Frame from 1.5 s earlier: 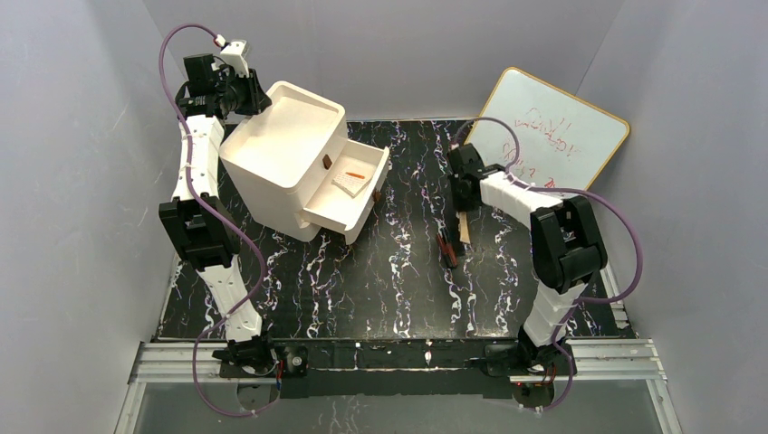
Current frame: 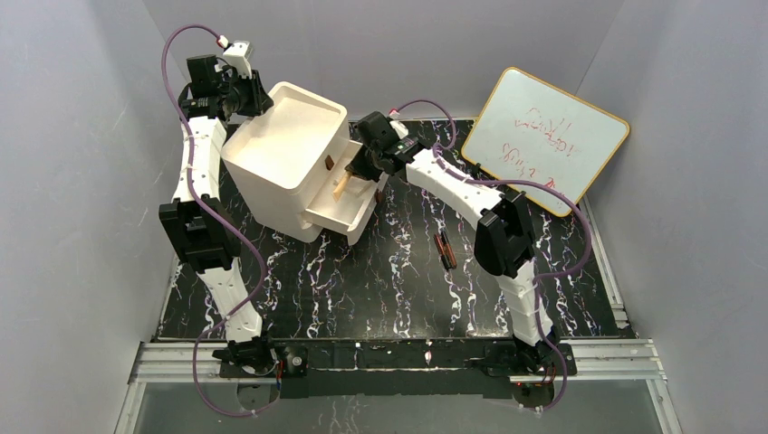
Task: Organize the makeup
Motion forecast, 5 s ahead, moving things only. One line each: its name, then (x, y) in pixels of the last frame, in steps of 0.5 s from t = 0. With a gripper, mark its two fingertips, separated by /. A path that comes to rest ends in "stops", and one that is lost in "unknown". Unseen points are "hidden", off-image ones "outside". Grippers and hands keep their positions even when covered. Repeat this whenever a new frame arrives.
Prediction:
white middle drawer: (346, 188) (348, 189) (351, 190) (353, 191) (353, 191) (344, 189) (320, 183) (297, 178) stops
beige makeup tube: (343, 183) (347, 190) (350, 197) (353, 203) (353, 203) (353, 203) hidden hidden hidden hidden hidden
right gripper: (347, 171)/(353, 176) (352, 177)/(363, 183) (356, 183)/(374, 191) (363, 188)/(384, 197) (379, 186)/(394, 200) (379, 186)/(387, 203) (350, 191)/(354, 208) (321, 195)/(321, 212) (325, 190)/(324, 208) (332, 184)/(334, 197) (338, 189)/(340, 197)

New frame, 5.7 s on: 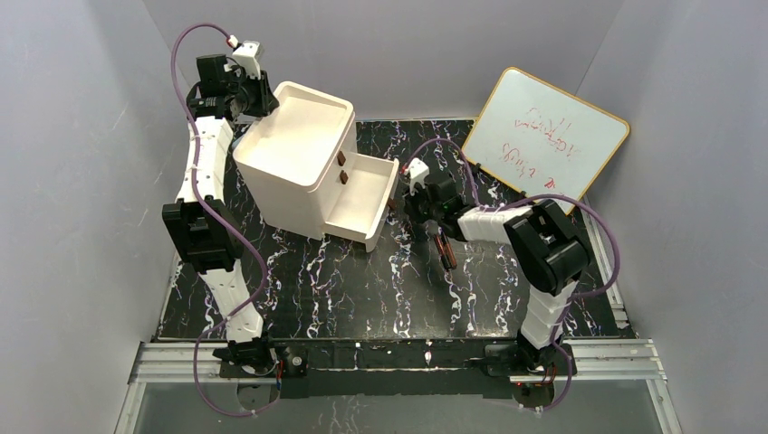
dark red lip gloss: (443, 252) (443, 252) hidden hidden hidden hidden (381, 178) (358, 181) (354, 208) hidden hidden
orange-red lip gloss: (449, 249) (449, 249) hidden hidden hidden hidden (500, 243) hidden (530, 239) (539, 239) (545, 240)
right gripper: (406, 206)/(413, 221) (429, 230)/(440, 237) (439, 250)/(451, 254) (438, 261)/(447, 264) (425, 249)/(433, 252) (405, 210)/(412, 214) (379, 176)/(386, 180) (357, 177)/(364, 179) (349, 196)/(367, 203) (408, 159)/(428, 162) (481, 181)/(502, 185)

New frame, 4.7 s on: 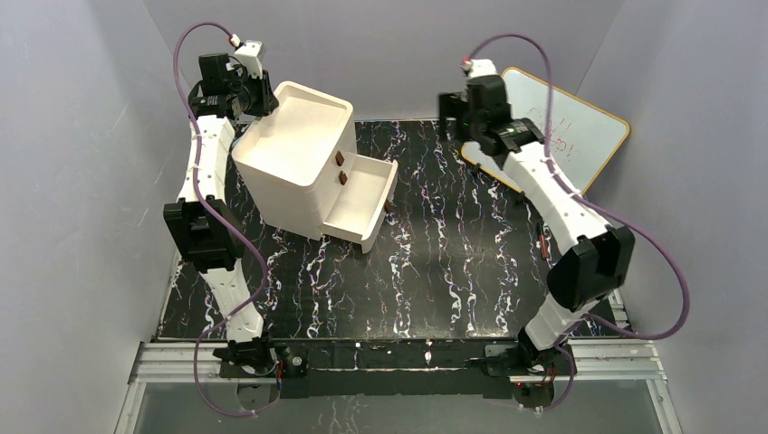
orange-red lip gloss: (542, 240) (547, 240) (553, 240) (554, 240) (554, 240) (554, 240) (554, 242) (549, 240) (474, 207) (388, 171) (360, 199)
right gripper: (442, 139)/(461, 140) (501, 196)/(522, 204) (536, 220)/(559, 234) (540, 218)/(561, 234) (544, 223)/(564, 238) (544, 231)/(563, 244) (551, 238)/(560, 244) (546, 236)/(553, 241) (471, 203)/(479, 207) (384, 170)/(391, 172) (355, 198)/(364, 200)

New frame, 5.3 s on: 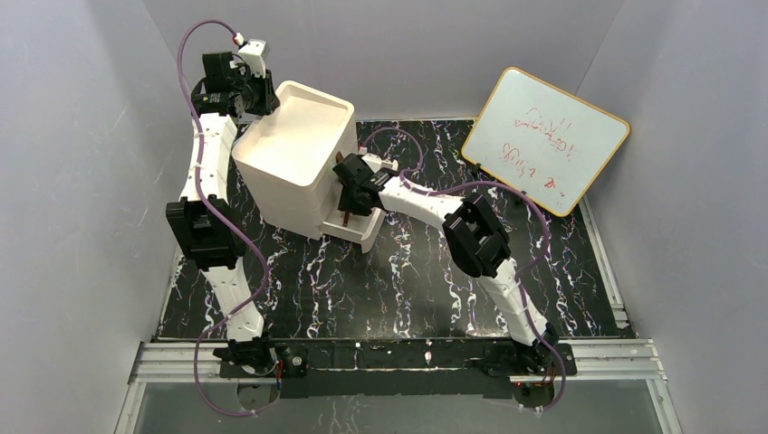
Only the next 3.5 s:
white bottom drawer: (358, 201) (358, 201) (358, 201) (358, 201) (348, 200) (321, 194) (311, 193) (312, 193)
left gripper: (280, 103)/(271, 110) (280, 103)/(271, 110) (280, 104)/(271, 111) (280, 104)/(271, 111) (280, 104)/(271, 111) (278, 104)/(269, 111) (288, 88)/(284, 114) (293, 63)/(292, 105)
right gripper: (343, 210)/(353, 212) (336, 199)/(358, 204) (355, 198)/(372, 207) (373, 197)/(386, 211) (376, 193)/(384, 209) (352, 185)/(355, 201) (351, 186)/(361, 205) (396, 177)/(415, 183)

